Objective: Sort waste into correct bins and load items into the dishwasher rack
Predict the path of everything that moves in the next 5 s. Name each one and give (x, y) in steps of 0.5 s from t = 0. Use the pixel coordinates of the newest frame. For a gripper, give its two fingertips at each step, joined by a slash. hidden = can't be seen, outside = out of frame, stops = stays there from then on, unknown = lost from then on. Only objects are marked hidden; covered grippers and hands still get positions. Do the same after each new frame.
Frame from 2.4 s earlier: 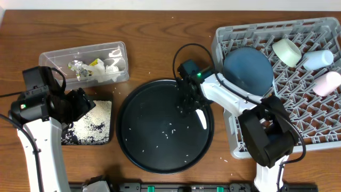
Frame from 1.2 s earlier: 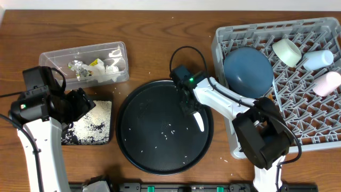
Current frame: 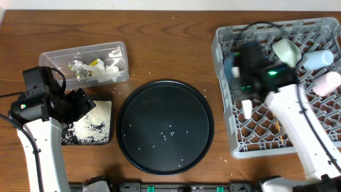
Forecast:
white plastic utensil: (242, 93) (278, 98) (280, 108) (273, 111) (271, 121) stops
robot's left gripper: (72, 118)/(91, 102) (72, 118)/(91, 102) (72, 118)/(91, 102) (72, 118)/(91, 102) (72, 118)/(91, 102) (90, 102)/(111, 92) (122, 97)/(145, 97) (102, 107)/(126, 104) (92, 126)/(118, 122) (91, 129)/(116, 125) (91, 129)/(116, 125)
robot's right gripper: (245, 90)/(245, 90) (284, 91)/(284, 91) (280, 98)/(280, 98) (272, 104)/(273, 104) (267, 104)/(278, 104) (249, 97)/(269, 100) (247, 82)/(270, 84) (255, 85)/(284, 88) (261, 111)/(293, 112) (258, 122)/(290, 123) (257, 129)/(288, 131)

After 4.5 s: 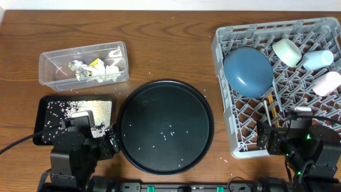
robot's left gripper: (91, 129)/(116, 125) (91, 129)/(116, 125) (91, 129)/(116, 125) (91, 129)/(116, 125) (91, 129)/(116, 125) (91, 129)/(116, 125) (91, 129)/(116, 125) (91, 132)/(116, 128) (94, 114)/(120, 114) (95, 101)/(121, 103) (104, 107)/(128, 111)
robot's right gripper: (258, 122)/(290, 123) (257, 129)/(288, 131) (259, 115)/(292, 115) (260, 103)/(294, 102) (251, 109)/(281, 108) stops

